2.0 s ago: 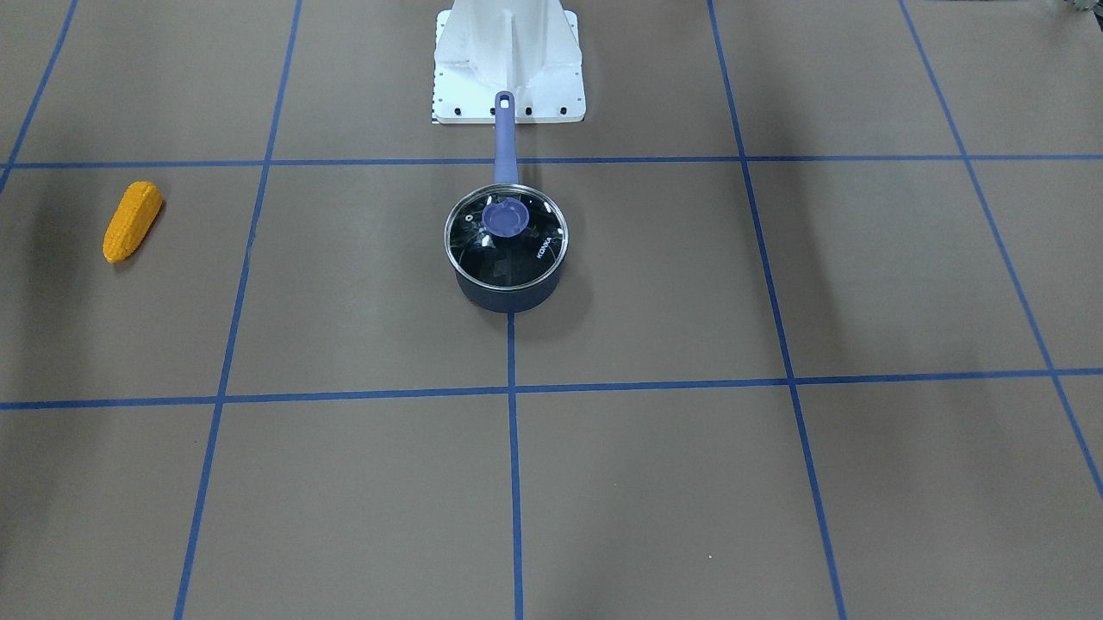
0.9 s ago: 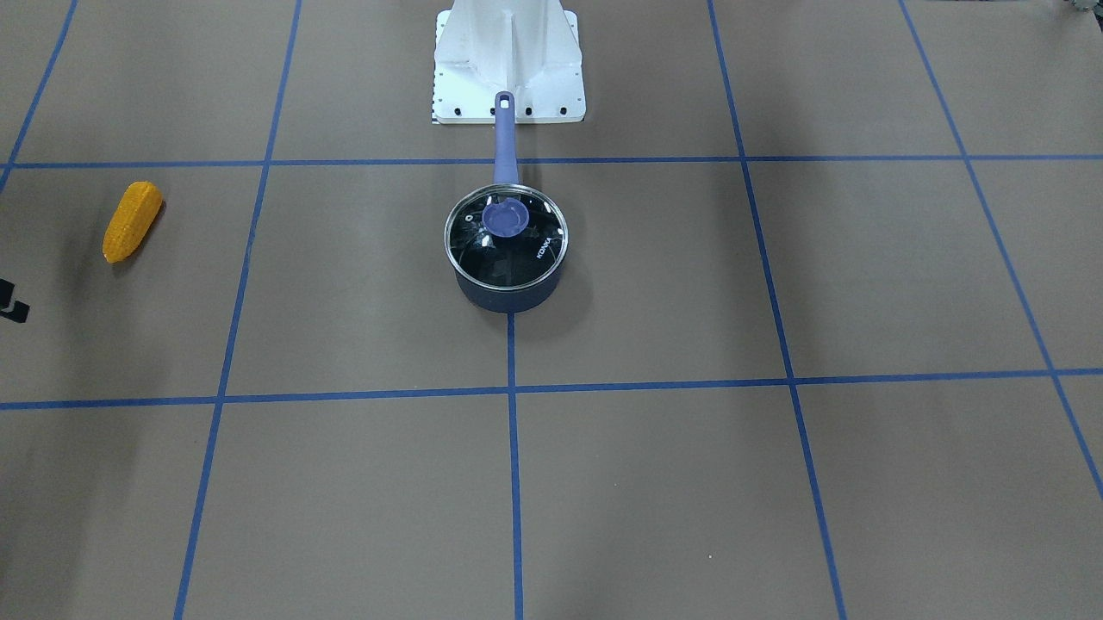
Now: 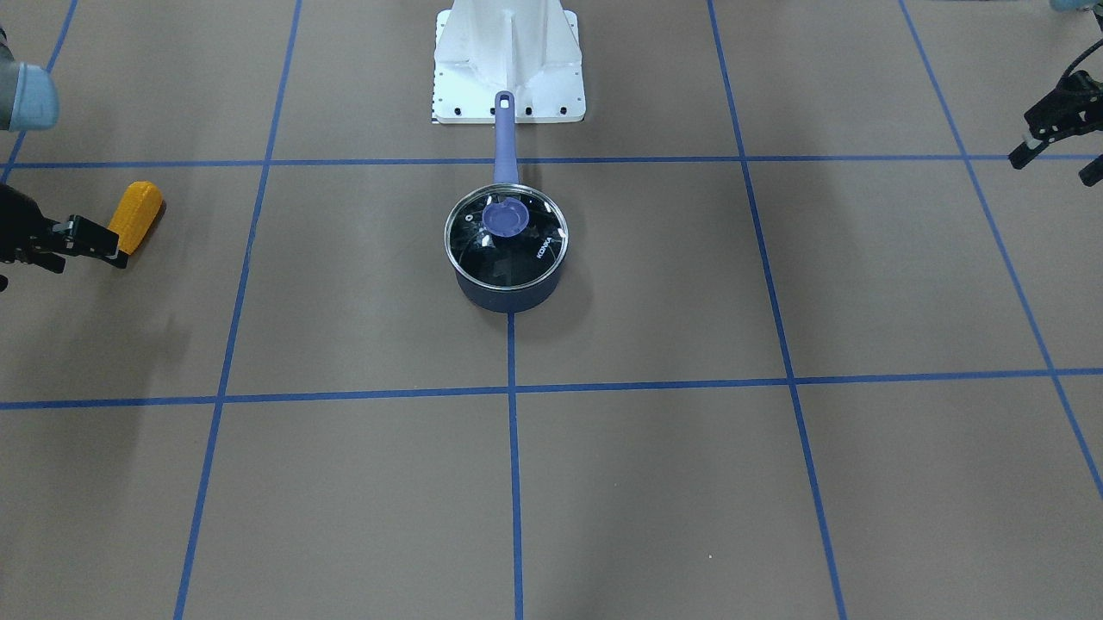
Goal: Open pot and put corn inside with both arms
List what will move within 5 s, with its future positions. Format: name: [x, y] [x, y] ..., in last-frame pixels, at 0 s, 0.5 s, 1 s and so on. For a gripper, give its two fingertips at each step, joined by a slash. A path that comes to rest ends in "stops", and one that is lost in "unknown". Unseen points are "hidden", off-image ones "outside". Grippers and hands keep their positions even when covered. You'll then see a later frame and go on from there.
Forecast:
robot's left gripper: [1080, 180]/[1014, 164] [974, 152]/[902, 144] [888, 144]/[814, 141] [822, 151]/[749, 151] [773, 165]/[700, 168] [723, 178]/[651, 185] [664, 193]/[592, 202] [641, 195]/[570, 203] [612, 200]/[543, 209] [578, 207]/[510, 216] [550, 225]/[484, 235]
robot's right gripper: [124, 264]/[66, 268] [124, 243]/[63, 246] [141, 236]/[81, 237] [154, 231]/[96, 231] [146, 224]/[95, 225] [142, 222]/[97, 222] [147, 223]/[107, 222] [148, 224]/[117, 223] [147, 225]/[125, 224] [144, 228]/[123, 228] [149, 237]/[127, 236]

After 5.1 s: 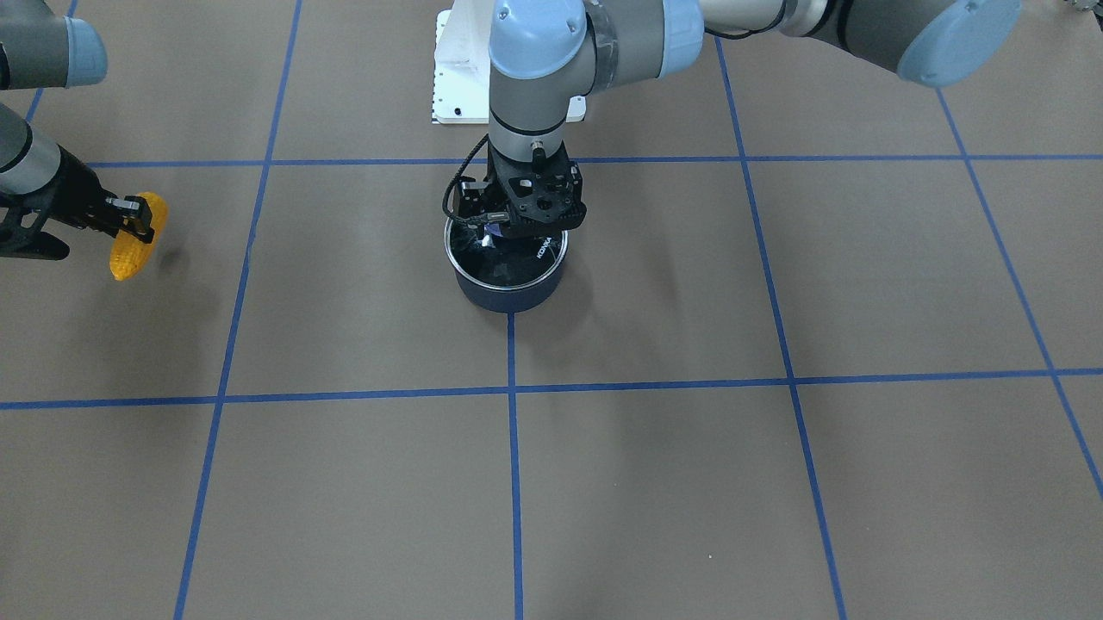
yellow corn cob: [138, 236] [139, 237] [141, 239] [145, 240] [153, 242] [222, 234] [312, 228] [406, 236] [494, 243] [503, 249] [513, 254]
glass lid with blue knob: [505, 234] [505, 234] [505, 234] [507, 232] [511, 227] [587, 218] [683, 214] [772, 220] [855, 226] [862, 230] [869, 233]
robot's left gripper: [546, 226]/[481, 236] [543, 225]/[479, 234] [540, 223]/[478, 232] [533, 228]/[487, 235] [530, 222]/[486, 229] [598, 202]/[552, 203] [721, 214]/[676, 210] [824, 231]/[780, 224] [886, 225]/[843, 216] [898, 228]/[855, 218] [899, 234]/[856, 225]
robot's right gripper: [150, 238]/[128, 237] [152, 240]/[129, 239] [153, 241]/[130, 240] [155, 240]/[132, 239] [161, 243]/[139, 242] [220, 247]/[194, 245] [339, 220]/[313, 217] [440, 211]/[414, 208] [506, 240]/[481, 238] [526, 250]/[502, 249] [534, 246]/[498, 246]

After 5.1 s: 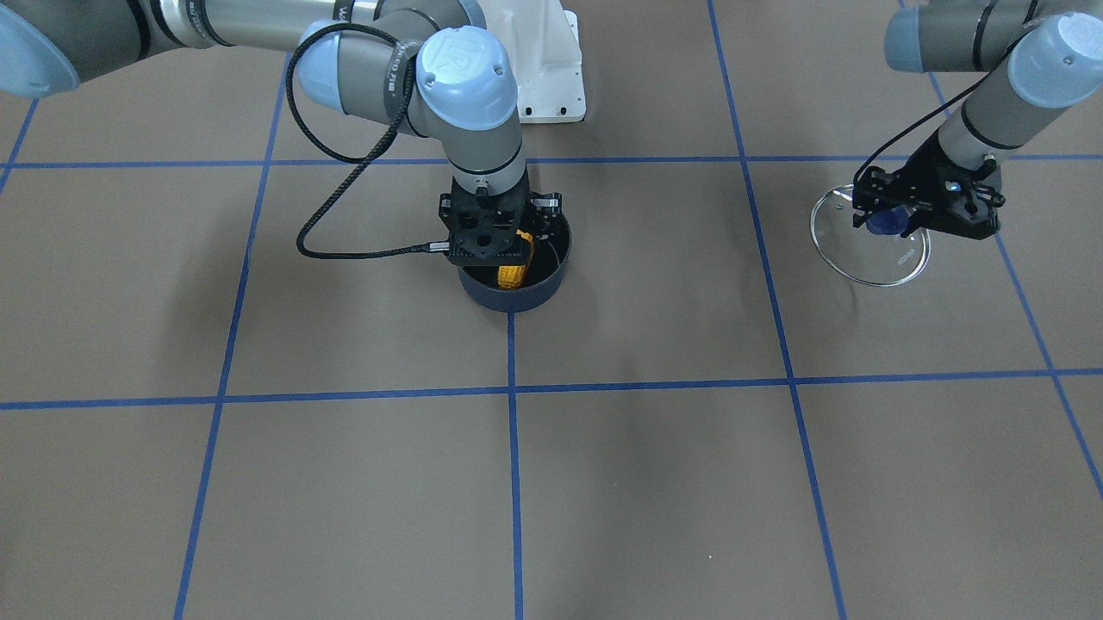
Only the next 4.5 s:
glass lid with blue knob: [870, 234] [881, 243] [892, 252] [898, 260] [899, 267] [899, 273] stops
robot's left gripper: [900, 234]/[857, 225] [906, 246]/[865, 236] [918, 252]/[877, 241] [929, 262]/[889, 251] [930, 272]/[890, 261] [928, 275]/[889, 265] [937, 279]/[883, 264] [993, 280]/[936, 264] outside/[1075, 235] outside
robot's right gripper: [536, 247]/[487, 247] [428, 283]/[356, 287] [260, 329]/[180, 340] [129, 335]/[45, 354] [110, 333]/[27, 354] [110, 333]/[26, 354] [109, 334]/[24, 355] [77, 338]/outside [30, 341]/outside outside

